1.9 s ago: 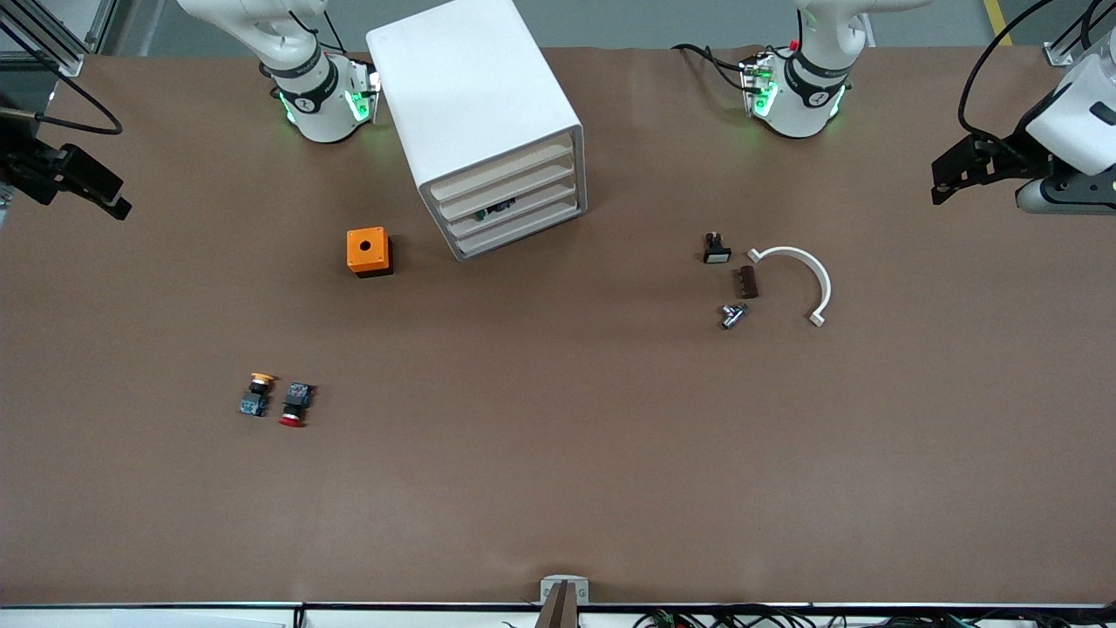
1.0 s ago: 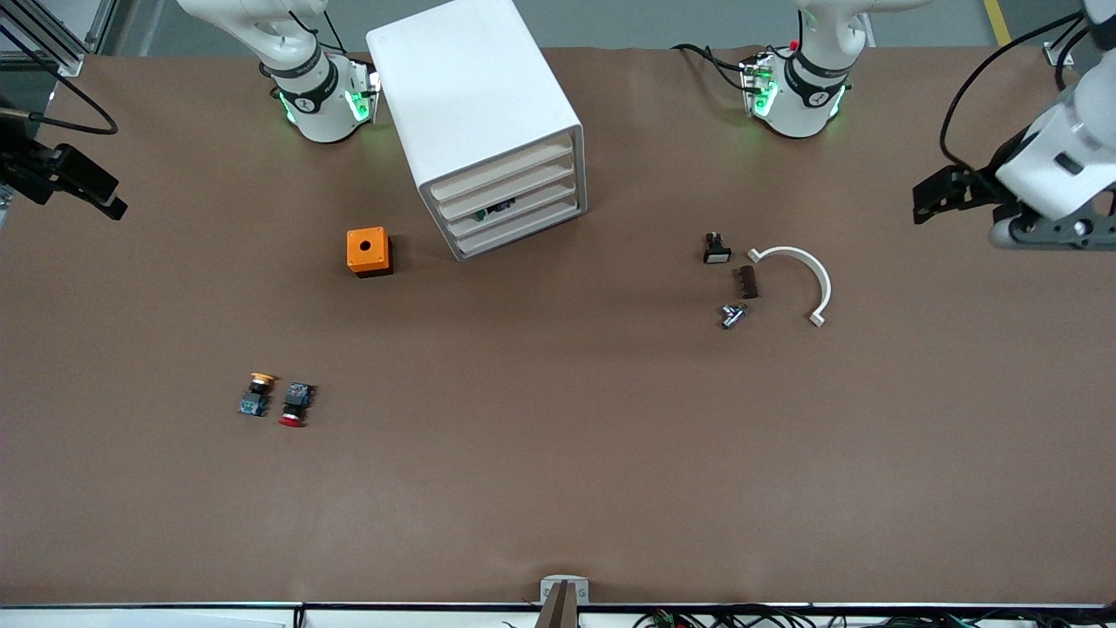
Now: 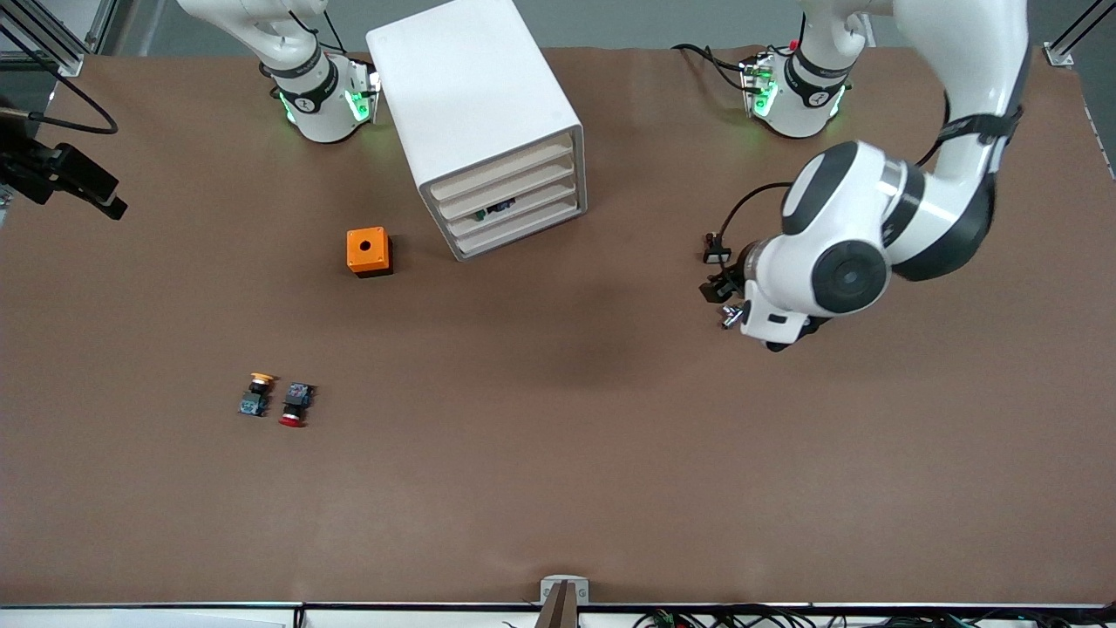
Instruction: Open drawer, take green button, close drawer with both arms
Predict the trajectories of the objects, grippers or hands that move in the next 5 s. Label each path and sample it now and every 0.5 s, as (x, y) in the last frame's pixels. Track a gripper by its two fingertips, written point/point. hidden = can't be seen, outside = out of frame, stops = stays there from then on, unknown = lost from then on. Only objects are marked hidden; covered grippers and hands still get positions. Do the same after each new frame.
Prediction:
white drawer: (495, 171) (495, 171) (495, 171) (495, 171) (495, 171) (496, 174) (510, 204) (520, 231) (523, 242) stops
green push button: (493, 209) (493, 209) (493, 209) (493, 209) (493, 210) (494, 213) (508, 242) (518, 270) (521, 281) stops
robot's left gripper: (713, 280)/(760, 249) (649, 268)/(676, 225) (584, 232)/(595, 192) (561, 221)/(561, 193) (548, 197)/(544, 176) (548, 195)/(547, 190) (562, 233)/(562, 228) (576, 269)/(575, 263) (591, 317)/(588, 286) (657, 346)/(659, 295) (693, 350)/(708, 294)
robot's right gripper: (51, 199)/(120, 213) (52, 198)/(121, 212) (53, 197)/(121, 211) (52, 196)/(120, 210) (52, 196)/(120, 210) (53, 193)/(122, 208) (54, 191)/(123, 206) (66, 186)/(129, 207) (225, 181)/(271, 219) (370, 221)/(400, 268) (475, 246)/(500, 290)

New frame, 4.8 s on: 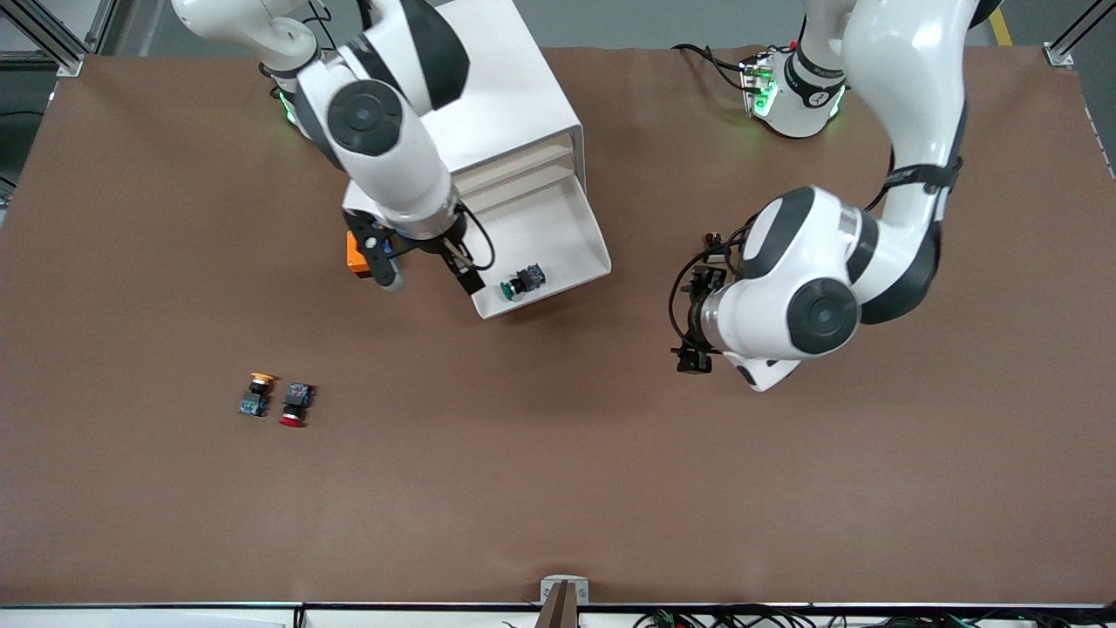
green push button: (521, 281) (521, 281) (521, 281) (521, 281) (521, 282) (520, 282) (485, 311) (403, 360) (363, 388) (342, 408) (333, 416)
robot's left gripper: (677, 349)/(686, 293) (681, 342)/(707, 292) (690, 326)/(731, 284) (779, 319)/(828, 279) (855, 285)/(915, 255) (905, 234)/(972, 216) (868, 242)/(933, 231) (743, 291)/(801, 290) (649, 307)/(699, 301) (601, 315)/(646, 305) (573, 312)/(616, 301)
robot's right gripper: (449, 237)/(475, 283) (497, 261)/(522, 302) (514, 249)/(540, 285) (516, 258)/(540, 292) (523, 268)/(536, 285) (525, 267)/(538, 281) (488, 290)/(506, 302) (406, 340)/(427, 348) (340, 380)/(361, 385) (330, 400)/(350, 403) (329, 405)/(348, 408)

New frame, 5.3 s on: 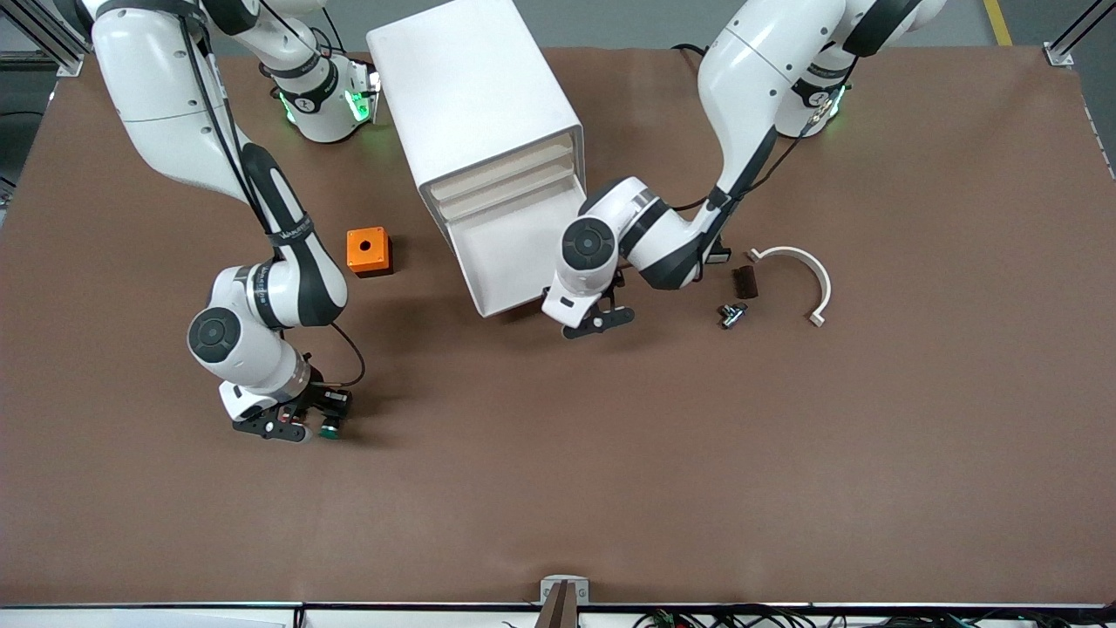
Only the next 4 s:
white drawer: (523, 241) (507, 197) (498, 177) stops
robot's left gripper: (559, 301)/(602, 288) (529, 261)/(570, 248) (517, 236)/(557, 222) (522, 255)/(562, 239) (652, 317)/(701, 296) (851, 296)/(915, 279) (942, 259)/(1021, 246) (974, 225)/(1050, 216) (940, 193)/(1015, 186)
robot's right gripper: (322, 406)/(343, 410) (270, 395)/(316, 405) (183, 364)/(236, 369) (106, 275)/(164, 287) (70, 243)/(133, 258) (64, 232)/(129, 246) stops

